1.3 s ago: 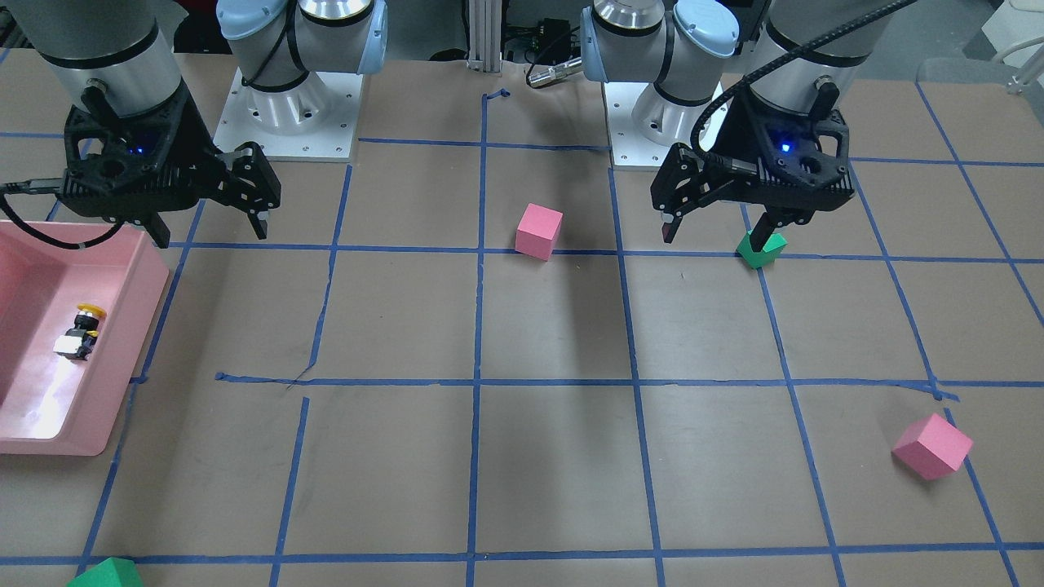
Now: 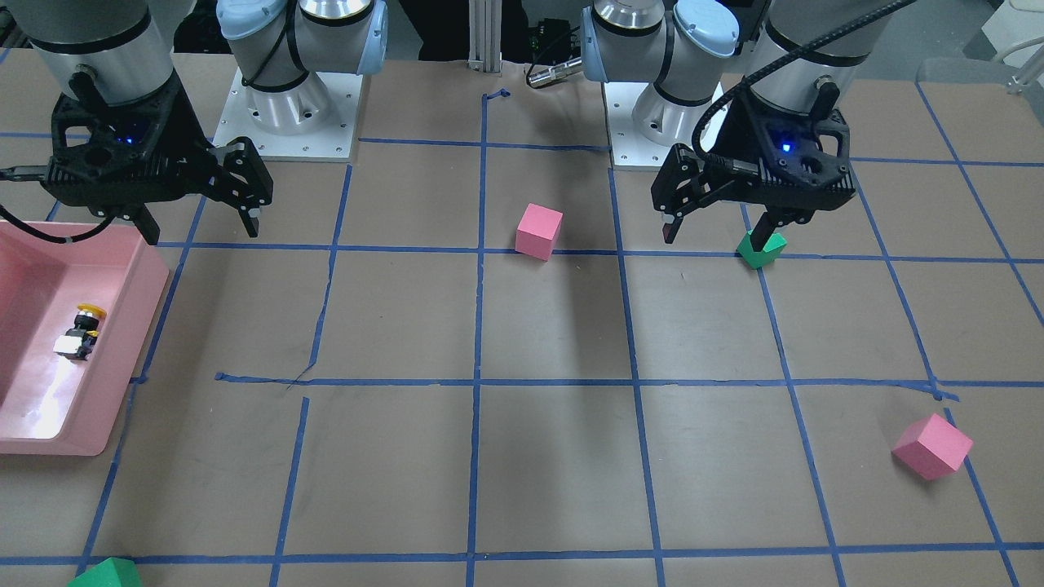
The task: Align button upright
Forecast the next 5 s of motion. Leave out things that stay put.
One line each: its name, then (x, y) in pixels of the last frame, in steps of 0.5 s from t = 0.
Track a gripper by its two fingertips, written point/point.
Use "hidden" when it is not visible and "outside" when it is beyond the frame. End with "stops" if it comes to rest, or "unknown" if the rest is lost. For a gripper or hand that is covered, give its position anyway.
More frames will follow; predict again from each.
yellow-capped push button: (80, 333) (80, 333) (80, 333) (80, 333) (80, 333) (80, 333) (80, 332) (77, 330) (61, 325) (32, 315) (2, 305)
robot's right gripper: (253, 234)/(162, 240) (252, 238)/(162, 244) (183, 257)/(93, 255) (66, 282)/outside (39, 305)/outside (85, 329)/(25, 309) (91, 331)/(34, 314) (89, 331)/(32, 318) (95, 332)/(43, 321) (50, 326)/(23, 321) (11, 316)/outside

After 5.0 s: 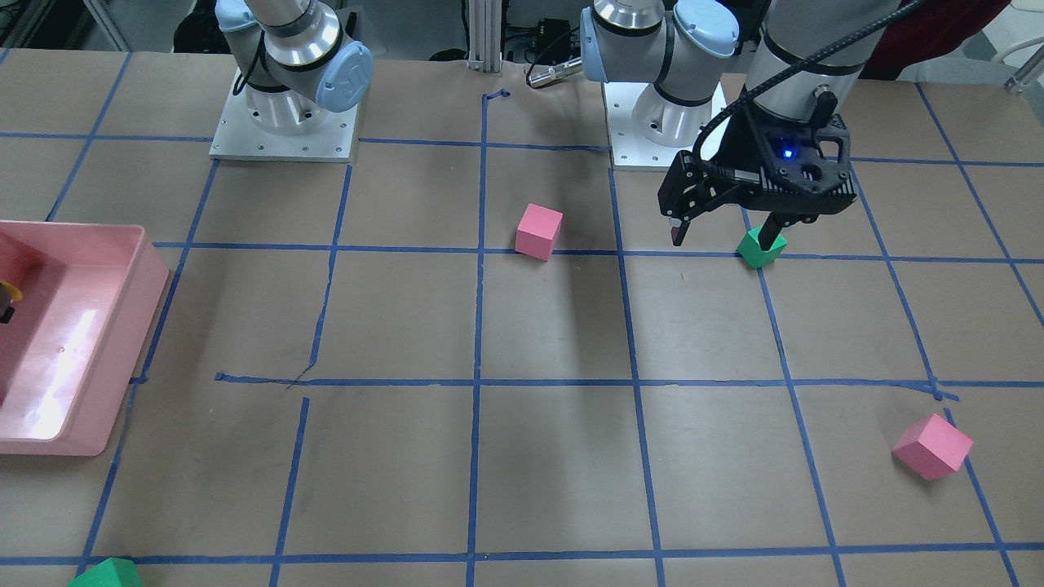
yellow-capped push button: (0, 305) (136, 348) (272, 391) (408, 434) (472, 434) (486, 422) (491, 420) (495, 424) (490, 425) stops
robot's left gripper: (757, 245)/(678, 241) (757, 245)/(678, 241) (757, 245)/(678, 241) (757, 245)/(678, 241) (758, 245)/(678, 241) (758, 245)/(679, 241) (757, 245)/(678, 241) (751, 248)/(673, 244) (728, 254)/(653, 252) (654, 291)/(581, 290) (581, 344)/(512, 342)
robot's right gripper: (10, 316)/outside (78, 338)/(46, 332) (268, 386)/(236, 386) (422, 428)/(394, 434) (492, 427)/(468, 436) (503, 409)/(480, 416) (510, 403)/(486, 411) (520, 400)/(467, 421) (445, 409)/(380, 427) (341, 344)/(262, 350) (324, 298)/(239, 304)

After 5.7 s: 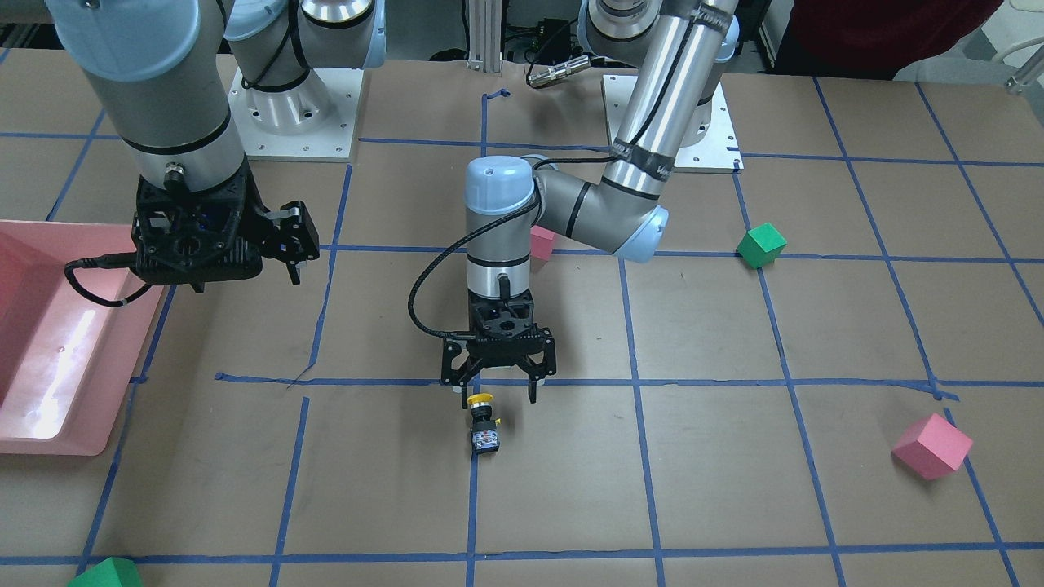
yellow-capped push button: (483, 424) (483, 424) (482, 424) (477, 426) (471, 417) (461, 390) (452, 363) (458, 364) (466, 370) (471, 373) (472, 376)
robot's left gripper: (531, 400)/(468, 406) (513, 414)/(453, 419) (504, 411)/(449, 413) (488, 413)/(463, 414) (487, 417)/(459, 419) (477, 377)/(454, 389) (452, 349)/(438, 368) (455, 352)/(445, 374) (463, 357)/(454, 379) (470, 353)/(456, 385) (488, 354)/(464, 404)

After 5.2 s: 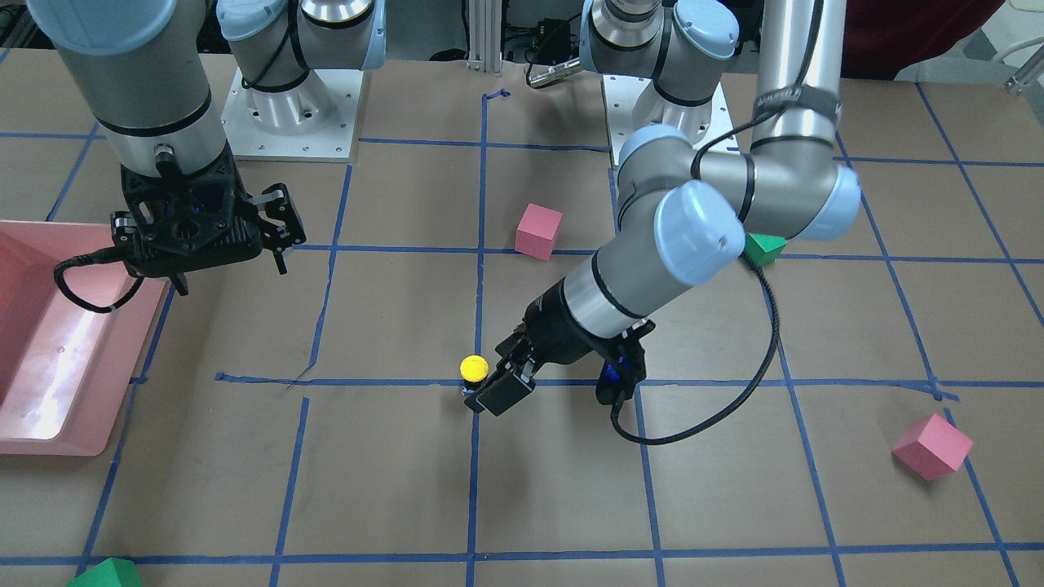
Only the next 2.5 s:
robot's left gripper: (498, 355)/(471, 404) (515, 265)/(482, 313) (590, 236)/(528, 249) (727, 246)/(646, 246) (769, 219)/(686, 221) (757, 211)/(676, 211)

